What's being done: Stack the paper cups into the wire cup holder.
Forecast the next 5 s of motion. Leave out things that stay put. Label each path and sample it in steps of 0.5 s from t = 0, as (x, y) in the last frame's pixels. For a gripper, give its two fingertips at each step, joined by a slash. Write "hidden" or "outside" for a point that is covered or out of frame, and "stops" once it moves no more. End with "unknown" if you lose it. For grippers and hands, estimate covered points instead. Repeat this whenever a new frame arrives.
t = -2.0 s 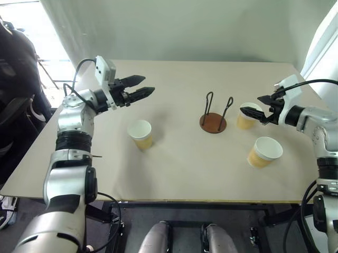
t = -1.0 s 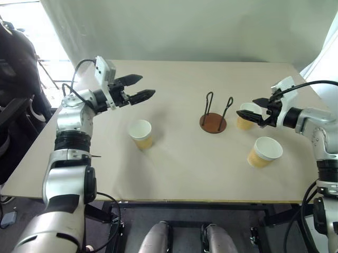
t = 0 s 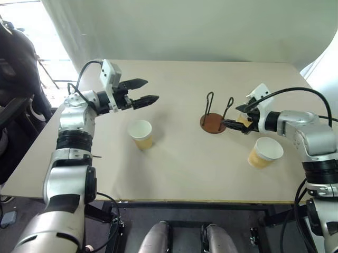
wire cup holder with wooden base: (214, 116) (214, 116) (213, 115) (212, 115) (211, 114) (206, 123) (203, 131) (203, 133) stops
right gripper: (236, 108)/(221, 122) (231, 106)/(217, 121) (226, 108)/(214, 124) (222, 112)/(212, 124) (218, 116)/(215, 120) (214, 124)/(212, 126) (212, 131)/(210, 133) (212, 130)/(211, 138) (212, 129)/(211, 142) (213, 125)/(214, 147) (226, 115)/(223, 135)

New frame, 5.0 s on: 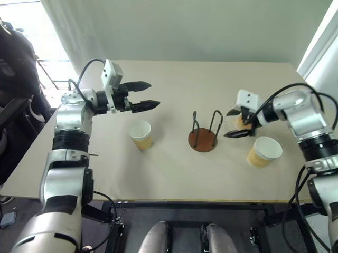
yellow paper cup: (140, 134) (140, 134) (140, 134) (140, 134) (140, 134) (140, 134) (140, 134) (140, 134) (135, 136) (144, 123) (168, 96)
left gripper: (152, 85)/(161, 102) (147, 88)/(153, 109) (141, 98)/(143, 119) (141, 108)/(131, 132) (130, 113)/(117, 135) (126, 132)/(109, 153) (130, 128)/(115, 149) (132, 133)/(120, 150) (129, 139)/(123, 147) (138, 125)/(137, 129) (160, 98)/(160, 103)
right gripper: (226, 115)/(223, 135) (236, 103)/(232, 125) (240, 100)/(241, 125) (247, 102)/(248, 126) (249, 102)/(251, 127) (249, 102)/(251, 127) (249, 102)/(251, 127) (248, 103)/(250, 128) (247, 104)/(249, 129) (247, 104)/(249, 129) (250, 103)/(252, 127)

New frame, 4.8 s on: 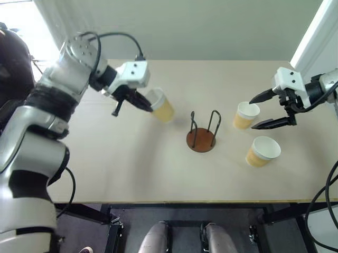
yellow paper cup: (160, 105) (179, 84) (190, 83) (198, 88) (203, 91) (205, 96) (206, 99) (211, 115) (208, 125) (204, 130) (204, 130)
left gripper: (152, 106)/(153, 111) (171, 86)/(172, 91) (182, 85)/(182, 91) (190, 88)/(191, 95) (195, 92)/(195, 98) (198, 96)/(198, 102) (199, 99)/(199, 106) (201, 102)/(198, 110) (217, 70)/(215, 89) (204, 49)/(209, 68) (192, 69)/(195, 88)
right gripper: (249, 103)/(251, 128) (252, 102)/(254, 127) (257, 97)/(259, 122) (261, 94)/(262, 119) (261, 93)/(262, 119) (261, 95)/(262, 121) (260, 98)/(262, 123) (260, 99)/(262, 125) (260, 101)/(261, 126) (257, 101)/(255, 124) (257, 103)/(255, 124)

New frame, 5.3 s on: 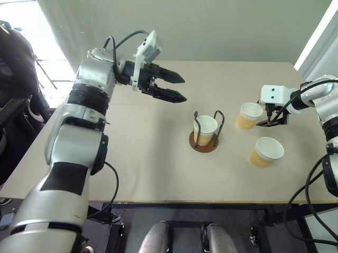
yellow paper cup: (249, 115) (249, 115) (250, 115) (248, 111) (245, 105) (239, 97) (223, 88) (214, 101) (213, 104) (210, 108) (210, 111)
left gripper: (185, 82)/(187, 100) (189, 79)/(190, 98) (188, 84)/(188, 104) (183, 92)/(182, 111) (176, 101)/(175, 120) (169, 108)/(167, 128) (165, 113)/(162, 133) (163, 110)/(161, 131) stops
right gripper: (257, 103)/(256, 124) (254, 110)/(253, 128) (257, 116)/(257, 122) (255, 113)/(256, 117) (253, 109)/(254, 113) (248, 102)/(249, 106) (233, 94)/(234, 99) (224, 107)/(225, 111) (223, 109)/(224, 113) (220, 113)/(222, 117) (220, 114)/(221, 118)

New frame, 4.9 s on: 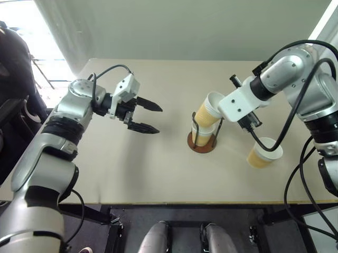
yellow paper cup: (210, 110) (210, 116) (205, 126) stops
yellow paper cup: (265, 152) (265, 152) (265, 152) (265, 152) (265, 152) (267, 153) (263, 146) (251, 128) (239, 104) (226, 89) (214, 95)
left gripper: (163, 111)/(160, 132) (162, 111)/(160, 132) (162, 111)/(159, 132) (161, 112)/(159, 132) (163, 111)/(161, 131) (167, 107)/(164, 128) (170, 106)/(165, 128) (168, 108)/(164, 129) (170, 106)/(167, 127) (168, 98)/(165, 120) (163, 92)/(161, 114)
right gripper: (220, 113)/(222, 118) (218, 117)/(220, 121) (215, 111)/(229, 133) (248, 122)/(259, 148) (263, 144)/(277, 168) (267, 146)/(283, 169) (267, 149)/(270, 152) (259, 131)/(261, 134) (248, 109)/(250, 112) (236, 95)/(237, 99) (224, 102)/(226, 106)

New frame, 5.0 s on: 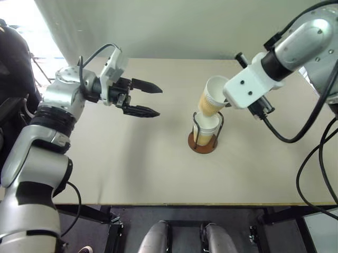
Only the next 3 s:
yellow paper cup: (214, 95) (209, 103) (213, 104) (212, 112) (206, 122) stops
left gripper: (163, 92)/(161, 114) (161, 93)/(157, 116) (162, 93)/(157, 118) (162, 94)/(156, 119) (163, 95)/(157, 120) (152, 71)/(155, 83) (139, 66)/(153, 75)
right gripper: (224, 102)/(226, 106) (219, 109)/(220, 113) (222, 110)/(224, 113) (220, 117)/(221, 121) (209, 108)/(220, 119) (239, 66)/(233, 77) (263, 70)/(253, 76)

